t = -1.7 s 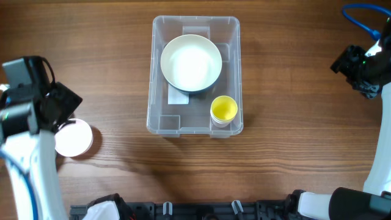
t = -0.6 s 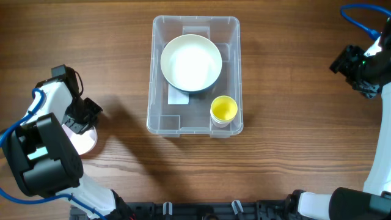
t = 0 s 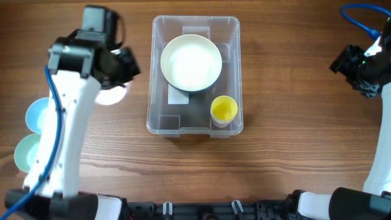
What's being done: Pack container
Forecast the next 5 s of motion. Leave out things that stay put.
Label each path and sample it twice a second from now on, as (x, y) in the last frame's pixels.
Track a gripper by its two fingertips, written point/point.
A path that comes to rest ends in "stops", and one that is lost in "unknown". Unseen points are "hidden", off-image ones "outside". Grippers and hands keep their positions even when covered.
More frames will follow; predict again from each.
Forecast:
small pink bowl: (110, 87) (132, 96) (154, 104) (175, 112) (175, 112) (175, 112) (175, 112) (175, 112) (175, 112) (175, 112) hidden
small blue bowl: (45, 116) (45, 116) (45, 116) (45, 116) (45, 116) (48, 116) (51, 116) (77, 110) (136, 94) (168, 102) (175, 111)
robot's left gripper: (132, 73)/(132, 73) (192, 97)/(192, 97) (190, 114)/(191, 114) (179, 107)/(192, 107) (51, 83)/(78, 60) (51, 116)/(68, 95) (64, 113)/(70, 105) (76, 102)/(76, 102) (144, 65)/(145, 65) (190, 100)/(190, 100) (175, 113)/(189, 113)

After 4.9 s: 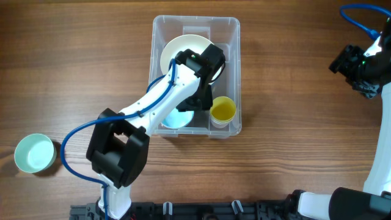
small mint green bowl: (35, 153) (35, 152) (36, 152) (36, 152) (41, 149) (80, 119) (143, 86) (169, 103) (173, 110) stops
robot's left gripper: (186, 110)/(199, 109) (46, 106)/(68, 84) (29, 151)/(40, 124) (48, 149)/(55, 133) (52, 137)/(53, 134) (78, 109)/(78, 109) (178, 76)/(178, 76) (188, 99)/(189, 99) (173, 92)/(185, 90) (73, 77)/(94, 60) (70, 75)/(92, 58)
robot's right gripper: (333, 65)/(355, 81) (333, 66)/(355, 82) (332, 65)/(354, 81) (332, 65)/(354, 81) (332, 65)/(354, 81) (332, 65)/(353, 81) (332, 65)/(353, 81) (332, 65)/(353, 81) (327, 65)/(343, 74) (265, 46)/(265, 46) (232, 48)/(233, 48)

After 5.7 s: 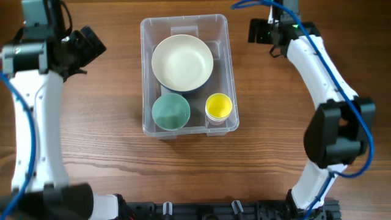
robot's left gripper: (68, 67)/(98, 46) (77, 76)/(107, 60) (79, 107)/(114, 92) (80, 138)/(114, 127) (80, 138)/(114, 127) (80, 139)/(114, 128) (80, 139)/(114, 128) (80, 139)/(114, 128) (80, 139)/(114, 128) (86, 147)/(118, 137) (91, 114)/(125, 112)
robot's right gripper: (255, 29)/(285, 31) (281, 27)/(316, 33) (301, 72)/(339, 83) (303, 115)/(337, 126) (303, 115)/(338, 127) (288, 123)/(324, 122) (274, 111)/(310, 104) (268, 116)/(301, 110) stops

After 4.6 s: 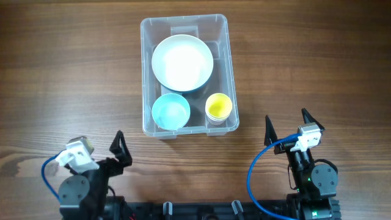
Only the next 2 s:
robot's left gripper: (88, 140)/(120, 132) (94, 113)/(129, 113) (102, 116)/(135, 118) stops

